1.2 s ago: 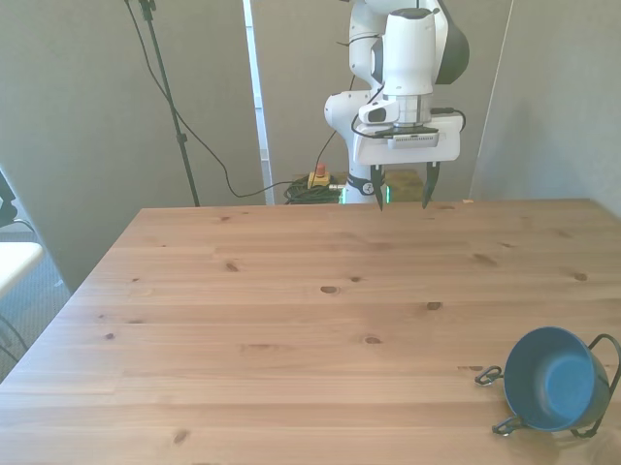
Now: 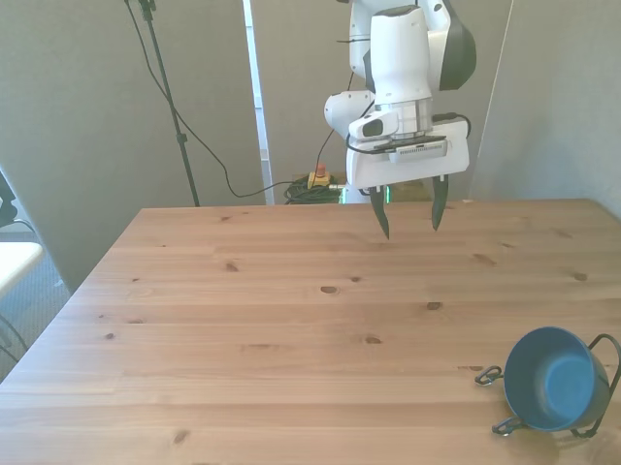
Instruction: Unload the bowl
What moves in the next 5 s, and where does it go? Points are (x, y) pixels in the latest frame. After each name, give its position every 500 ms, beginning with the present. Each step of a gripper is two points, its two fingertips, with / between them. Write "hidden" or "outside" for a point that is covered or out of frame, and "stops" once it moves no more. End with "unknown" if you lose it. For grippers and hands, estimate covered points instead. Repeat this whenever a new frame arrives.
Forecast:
blue bowl: (556, 379) (556, 379) (556, 379) (556, 379) (556, 379) (556, 379) (556, 379) (556, 379) (556, 379) (552, 380) (543, 351)
gripper: (390, 234)/(434, 227) (411, 264)/(461, 252) (463, 300)/(512, 278) (476, 334)/(518, 306) (468, 334)/(509, 303) (500, 354)/(532, 317) (532, 365)/(559, 326) (533, 370)/(558, 330) (541, 359)/(556, 334) (550, 346)/(553, 341) (558, 328)/(558, 328)

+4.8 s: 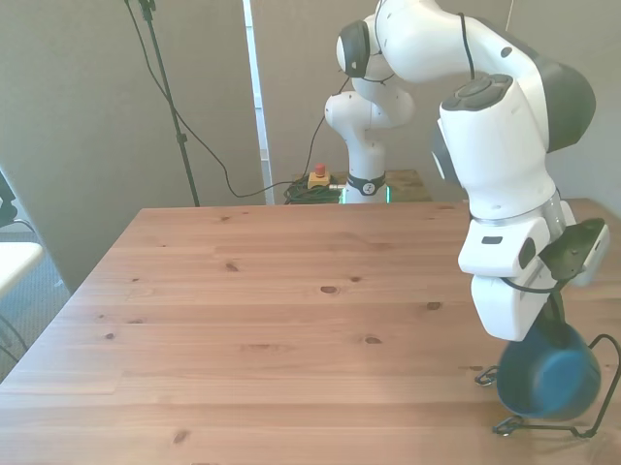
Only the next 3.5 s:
blue bowl: (548, 370) (536, 324) (499, 287) (453, 262) (437, 264) (424, 266) stops
gripper: (556, 338)/(556, 338) (551, 303)/(551, 303) (511, 272)/(511, 272) (466, 251)/(466, 251) (436, 253)/(436, 253) (435, 255)/(438, 253) (443, 256)/(456, 246) (464, 238)/(496, 218)

